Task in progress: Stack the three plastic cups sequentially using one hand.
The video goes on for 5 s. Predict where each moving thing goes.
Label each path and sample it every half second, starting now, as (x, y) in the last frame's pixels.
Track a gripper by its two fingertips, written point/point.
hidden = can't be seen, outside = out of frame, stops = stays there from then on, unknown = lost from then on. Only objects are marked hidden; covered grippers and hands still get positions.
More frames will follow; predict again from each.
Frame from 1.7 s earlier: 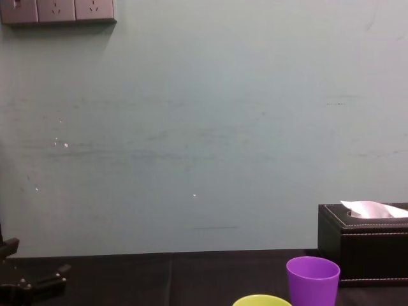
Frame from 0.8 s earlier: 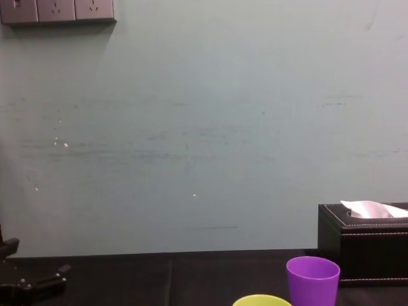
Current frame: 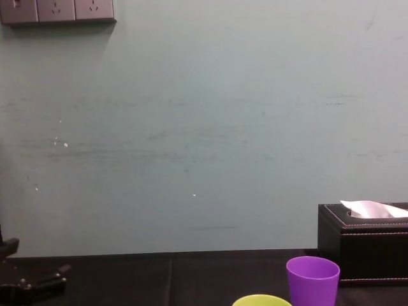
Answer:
blue plastic cup: hidden hidden hidden (382, 300) (372, 275) (322, 251) (290, 252) (280, 257) (270, 261) (264, 267) (262, 271)
right gripper: outside outside outside outside (348, 289)/(380, 263) (296, 254)/(333, 231) (264, 256)/(300, 232) (254, 262)/(289, 237) (243, 268)/(278, 241) (237, 275)/(272, 247) (235, 282)/(269, 254)

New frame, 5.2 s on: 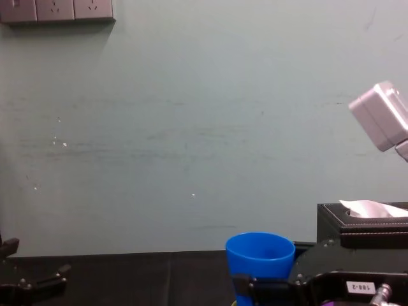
blue plastic cup: (261, 273) (259, 279) (259, 279) (262, 291) (263, 300) stops
right gripper: (234, 284)/(268, 256) (233, 293)/(266, 263) (233, 295)/(268, 263) (233, 292)/(271, 258) (245, 284)/(284, 250) (296, 267)/(335, 239) (326, 280)/(365, 254) (333, 305)/(373, 283) (322, 305)/(361, 282) (311, 305)/(349, 281) (300, 305)/(336, 280)

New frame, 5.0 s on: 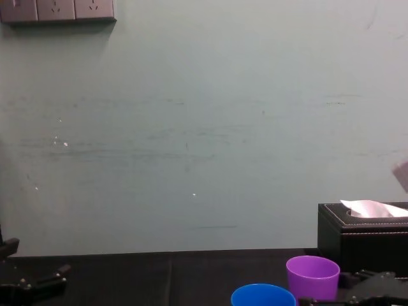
purple plastic cup: (312, 286) (312, 286) (311, 285) (310, 284) (311, 281) (321, 263) (322, 235) (305, 239) (287, 242) (275, 246) (270, 252)
right gripper: (300, 305)/(336, 280) (293, 301)/(328, 276) (290, 299)/(323, 275) (291, 296)/(319, 277) (294, 290)/(318, 274) (303, 262)/(329, 248) (304, 232)/(332, 216) (287, 236)/(315, 218) (269, 241)/(298, 219) (256, 246)/(286, 222) (251, 252)/(281, 227)

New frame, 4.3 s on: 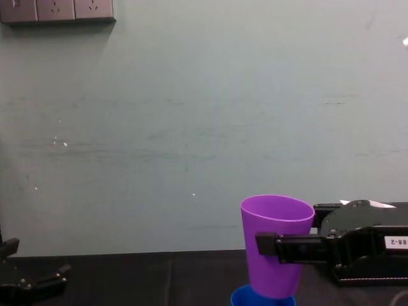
purple plastic cup: (277, 244) (272, 249) (267, 255) (263, 260) (262, 264) (261, 268) (263, 289) (263, 295) stops
right gripper: (258, 244)/(288, 220) (253, 249)/(283, 225) (248, 255)/(278, 231) (244, 261)/(273, 236) (243, 268)/(271, 241) (242, 273)/(270, 245) (240, 275)/(275, 243) (242, 270)/(279, 237) (281, 246)/(320, 219) (320, 247)/(359, 222) (339, 263)/(379, 236)

